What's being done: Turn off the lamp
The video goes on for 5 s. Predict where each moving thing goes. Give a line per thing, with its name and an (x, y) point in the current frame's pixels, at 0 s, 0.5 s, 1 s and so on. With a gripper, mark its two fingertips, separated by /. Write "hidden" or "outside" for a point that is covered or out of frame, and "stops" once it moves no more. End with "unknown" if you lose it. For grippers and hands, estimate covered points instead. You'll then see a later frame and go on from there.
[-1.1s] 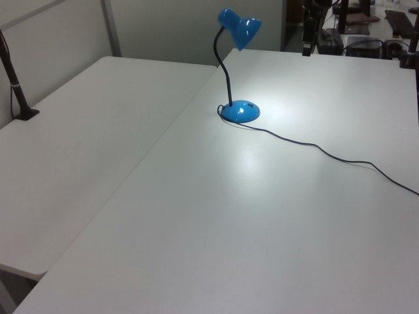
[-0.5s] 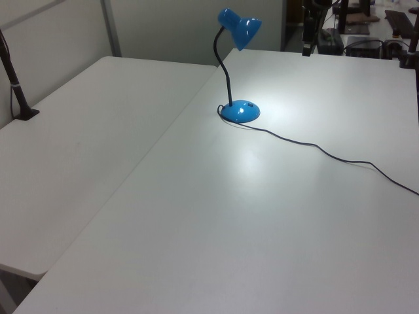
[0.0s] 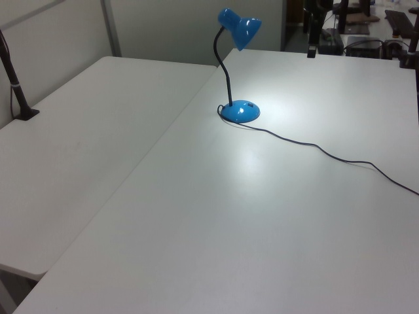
gripper: (312, 46)/(310, 57) (293, 60)/(293, 72) (270, 86)/(270, 86) (260, 98)/(260, 99) (255, 103)/(255, 103) (252, 103)/(252, 103) (251, 105)/(251, 105) (251, 104)/(251, 105) (253, 104)/(252, 104) (255, 106)/(255, 106) (265, 111)/(265, 111)

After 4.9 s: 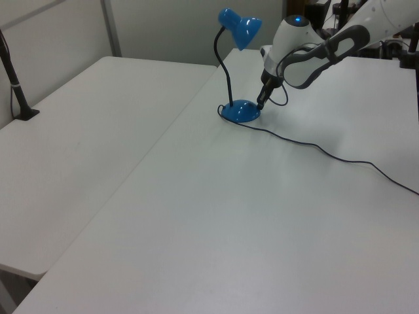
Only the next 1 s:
gripper: (260, 108)/(260, 108) (287, 97)/(286, 99) (313, 56)/(307, 66)

